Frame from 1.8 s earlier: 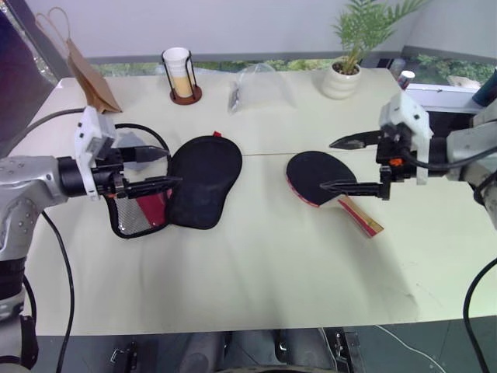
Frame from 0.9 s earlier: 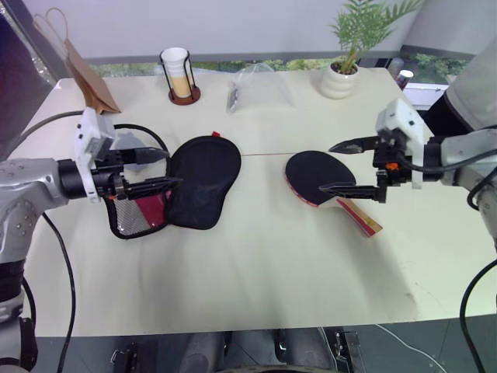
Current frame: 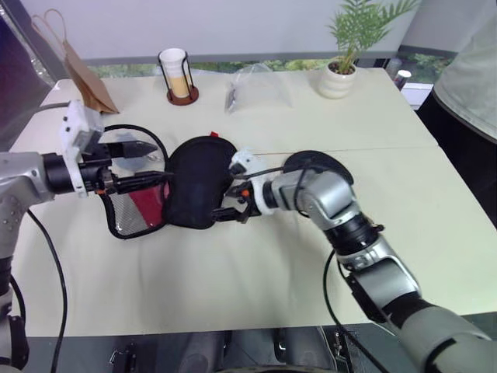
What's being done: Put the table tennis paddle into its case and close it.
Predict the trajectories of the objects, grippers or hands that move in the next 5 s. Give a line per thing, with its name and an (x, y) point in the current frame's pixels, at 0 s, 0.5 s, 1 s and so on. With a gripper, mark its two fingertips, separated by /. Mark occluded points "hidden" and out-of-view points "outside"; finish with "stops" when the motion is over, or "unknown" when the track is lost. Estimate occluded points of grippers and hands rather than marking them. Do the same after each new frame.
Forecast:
table tennis paddle: (328, 187) (315, 185) (311, 184) (318, 185) (320, 185) (321, 185) (322, 184) (323, 183) (329, 175) (288, 172) (263, 186)
black and red paddle case: (169, 181) (158, 185) (151, 187) (189, 210) (210, 227) (217, 226) stops
blue plush whale zipper charm: (130, 150) (117, 156) (113, 159) (151, 161) (170, 176) (173, 177) stops
left gripper: (158, 147)/(175, 174) (158, 150)/(174, 177) (155, 152)/(172, 179) (158, 148)/(173, 176) (163, 151)/(177, 179) (167, 151)/(181, 179) (171, 152)/(185, 180) (178, 152)/(191, 179) (184, 150)/(196, 177) (192, 149)/(202, 176) (197, 152)/(207, 178)
right gripper: (221, 190)/(204, 215) (207, 189)/(193, 213) (202, 194)/(199, 201) (260, 210)/(258, 214) (282, 223)/(280, 228) (292, 212)/(289, 225) (329, 192)/(315, 212) (351, 195)/(336, 209) (352, 200)/(344, 204) (317, 199)/(309, 205) (297, 211)/(290, 217)

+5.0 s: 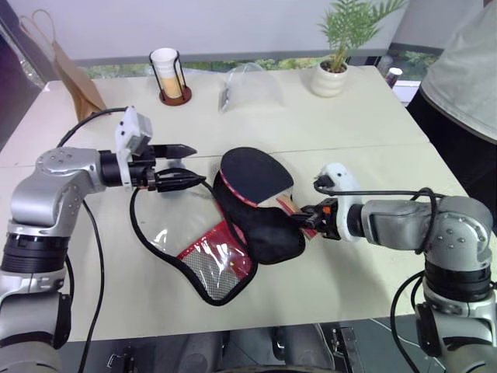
table tennis paddle: (263, 186) (260, 195) (258, 198) (260, 198) (262, 197) (262, 197) (262, 197) (262, 197) (261, 197) (258, 198) (255, 202)
black and red paddle case: (221, 225) (221, 225) (221, 225) (223, 224) (237, 219) (258, 212) (266, 210) (266, 208) (265, 207) (261, 208) (258, 211)
left gripper: (197, 152)/(207, 178) (194, 154)/(203, 181) (143, 160)/(152, 186) (130, 184)/(137, 211) (178, 177)/(184, 209) (233, 178)/(238, 206) (258, 184)/(263, 209) (258, 178)/(264, 204) (249, 153)/(257, 179) (228, 136)/(239, 161) (213, 133)/(227, 158)
right gripper: (297, 211)/(290, 217) (296, 191)/(278, 208) (303, 179)/(288, 208) (311, 170)/(301, 205) (328, 155)/(314, 188) (351, 141)/(330, 173) (346, 157)/(325, 188) (320, 181)/(300, 207) (302, 202)/(282, 223) (289, 218)/(275, 231) (284, 228)/(278, 235)

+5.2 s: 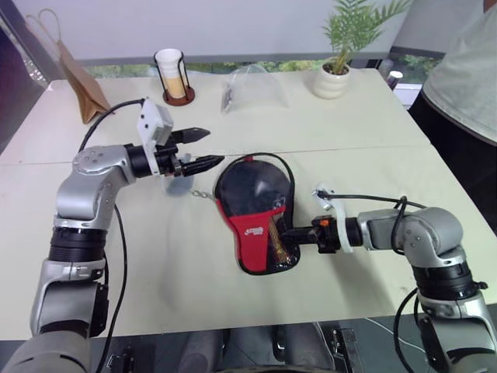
table tennis paddle: (255, 204) (264, 215) (262, 212) (259, 210) (259, 210) (259, 210) (257, 209) (256, 209) (256, 209) (260, 210) (267, 212)
black and red paddle case: (257, 212) (269, 229) (265, 226) (262, 222) (261, 222) (263, 222) (260, 222) (258, 222) (259, 222) (263, 224) (269, 226)
blue plush whale zipper charm: (179, 176) (198, 184) (197, 174) (197, 174) (197, 174) (197, 174) (195, 174) (195, 173) (208, 157) (248, 145) (289, 143)
left gripper: (210, 132)/(225, 157) (209, 131)/(224, 156) (210, 131)/(224, 156) (206, 132)/(220, 158) (186, 141)/(198, 168) (174, 157)/(185, 182) (180, 161)/(189, 186) (188, 171)/(193, 181) (204, 156)/(207, 161) (244, 145)/(247, 149) (285, 143)/(288, 148)
right gripper: (284, 232)/(280, 236) (295, 256)/(292, 261) (292, 246)/(289, 251) (293, 234)/(288, 242) (319, 194)/(308, 219) (262, 175)/(251, 203) (243, 182)/(233, 209) (242, 185)/(232, 212) (240, 187)/(228, 213) (244, 191)/(232, 217) (250, 194)/(237, 219)

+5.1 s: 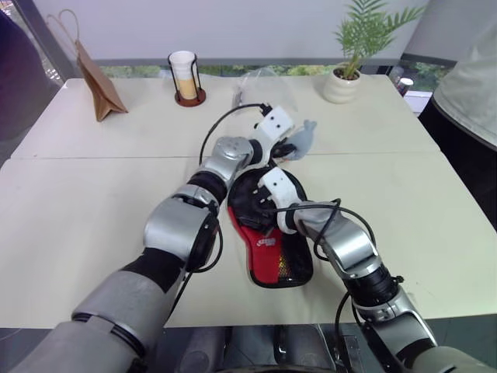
blue plush whale zipper charm: (297, 142) (291, 143) (281, 139) (276, 137) (273, 137) (270, 137) (268, 137) (269, 138) (281, 142) (299, 152) (319, 173)
left gripper: (294, 143)/(297, 148) (274, 146)/(282, 166) (253, 157)/(258, 184) (257, 172)/(256, 201) (263, 178)/(263, 208) (269, 185)/(270, 214) (271, 187)/(273, 217) (271, 187)/(272, 217) (273, 188)/(274, 217) (275, 190)/(276, 218) (276, 190)/(277, 219)
right gripper: (251, 194)/(238, 220) (262, 182)/(249, 208) (276, 166)/(261, 193) (289, 132)/(266, 154) (281, 128)/(263, 150) (273, 125)/(259, 145) (265, 128)/(257, 142) (266, 134)/(263, 141) (279, 141)/(277, 146) (297, 152)/(294, 156) (316, 170)/(314, 175)

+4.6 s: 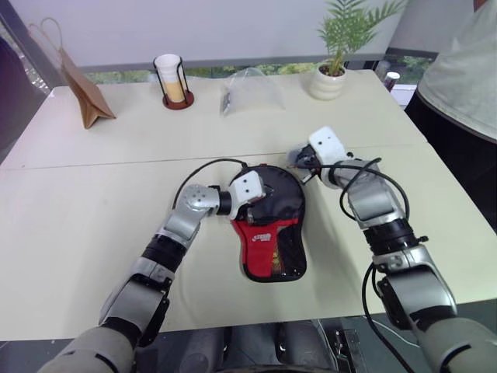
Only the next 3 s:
blue plush whale zipper charm: (301, 157) (323, 176) (333, 201) (333, 226) (331, 250) (337, 271) (338, 274)
right gripper: (299, 156)/(296, 161) (321, 174)/(318, 179) (332, 199)/(330, 204) (337, 227)/(334, 233) (340, 254)/(337, 260) (347, 277)/(344, 286) (345, 269)/(347, 298)

